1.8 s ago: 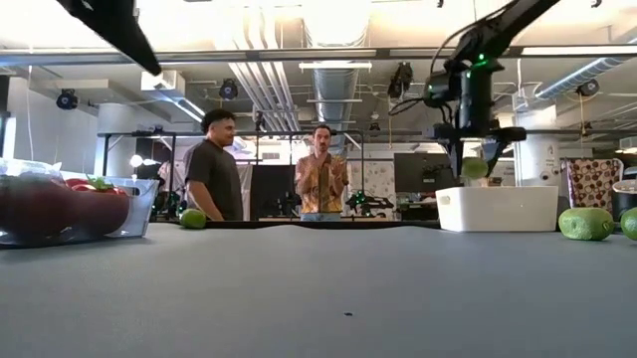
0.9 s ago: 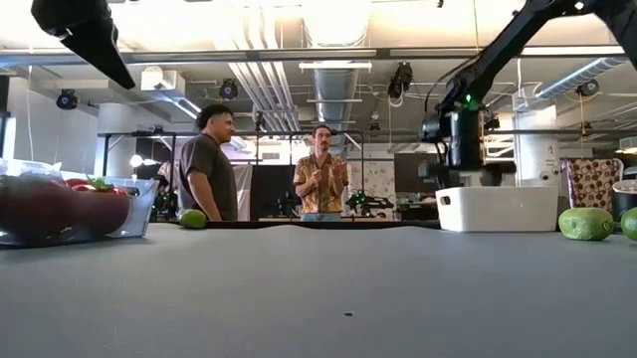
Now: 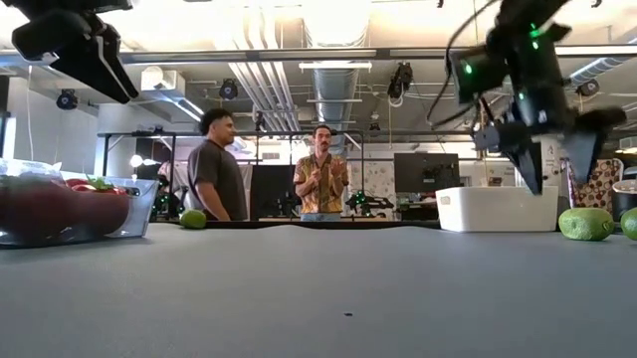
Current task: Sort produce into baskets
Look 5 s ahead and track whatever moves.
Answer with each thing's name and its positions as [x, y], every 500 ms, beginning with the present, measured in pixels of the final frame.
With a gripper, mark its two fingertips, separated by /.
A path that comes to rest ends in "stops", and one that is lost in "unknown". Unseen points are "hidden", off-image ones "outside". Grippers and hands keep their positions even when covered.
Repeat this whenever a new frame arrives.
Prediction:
green lime: [586, 224] [597, 225] [557, 199] [516, 174] [476, 148] hidden hidden hidden hidden hidden hidden
green lime: [631, 224] [631, 224] [631, 224] [631, 224] [631, 224] [631, 224] [631, 224] [631, 224] [631, 224] [631, 223] [604, 206]
robot's right gripper: [533, 186]/[574, 180] [561, 227]/[600, 223] [567, 225]/[593, 223] [488, 180]/[506, 183] [467, 143]/[480, 144] [462, 200]/[477, 201] [449, 181]/[475, 182] [497, 125]/[526, 126] [635, 177]/[631, 173] outside outside

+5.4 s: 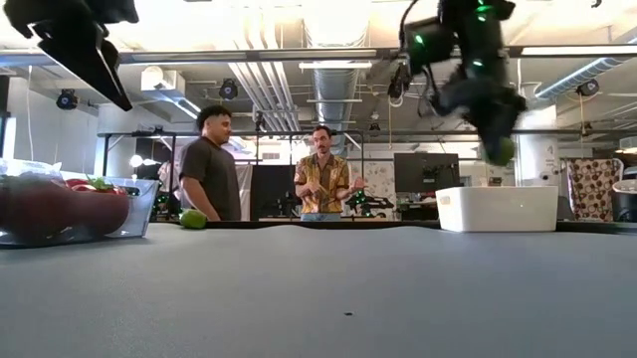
green lime: [500, 150] [479, 166] hidden hidden hidden hidden hidden hidden hidden hidden hidden
green lime: [193, 219] [193, 219] [193, 219] [193, 219] [193, 219] [193, 219] [193, 219] [192, 220] [234, 198] [305, 162] [342, 204]
robot's left gripper: [130, 108]/[121, 101] [147, 121]/[151, 122] [163, 144]/[177, 145] [177, 167]/[198, 167] [183, 183]/[204, 184] [182, 205]/[203, 208] [192, 214]/[211, 215] [186, 215]/[199, 216] [189, 218]/[196, 218] [285, 161]/[291, 159] [344, 204]/[351, 201]
robot's right gripper: [495, 158]/[502, 159] [467, 165]/[481, 164] [485, 205]/[499, 202] [481, 211]/[499, 206] [472, 189]/[499, 183] [447, 140]/[476, 142] [433, 116]/[462, 124] [432, 115]/[462, 123] [432, 113]/[461, 122] [422, 85]/[436, 97] [459, 81]/[457, 101]

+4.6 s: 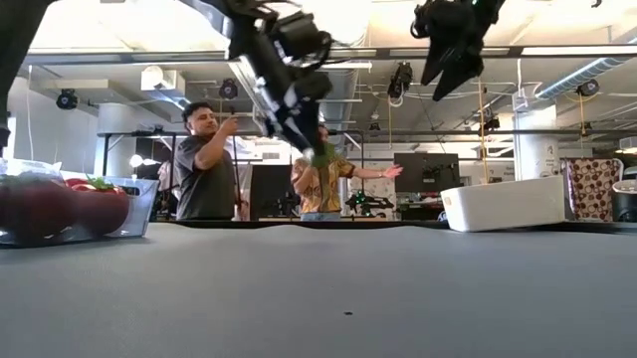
green lime: [320, 155] [347, 216] [356, 224] [356, 224] [356, 224] [406, 176] hidden hidden hidden hidden hidden
robot's left gripper: [312, 156]/[317, 153] [344, 213]/[353, 211] [332, 194]/[346, 190] [225, 132]/[236, 117] [200, 102]/[212, 76] [207, 61]/[209, 34] [193, 46]/[197, 25] [170, 33]/[171, 4] [149, 19]/outside [141, 47]/[131, 16] [157, 79]/[150, 49]
robot's right gripper: [424, 80]/[434, 94] [468, 82]/[464, 102] [446, 116]/[442, 130] [372, 166]/[378, 170] [347, 211]/[362, 209] [368, 182]/[374, 182] [482, 145]/[492, 143] [487, 197]/[500, 195] [464, 194]/[487, 192] [406, 88]/[421, 102] [416, 37]/[413, 53]

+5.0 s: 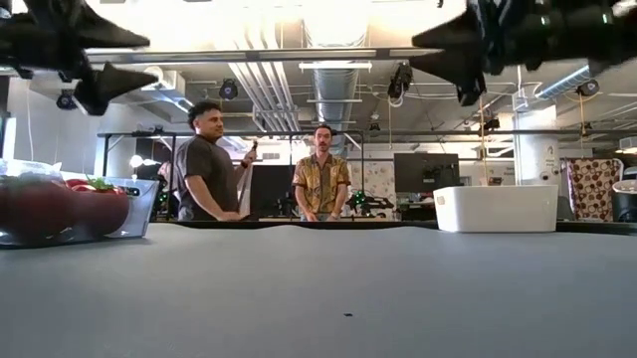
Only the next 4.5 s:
robot's left gripper: [157, 79]/[150, 49] [171, 81]/[160, 51] [171, 103]/[158, 78] [168, 106]/[149, 79] [168, 99]/[149, 71] stops
robot's right gripper: [416, 37]/[413, 53] [456, 90]/[454, 94] [471, 79]/[470, 79] [495, 57]/[495, 58] [518, 92]/[517, 93] stops

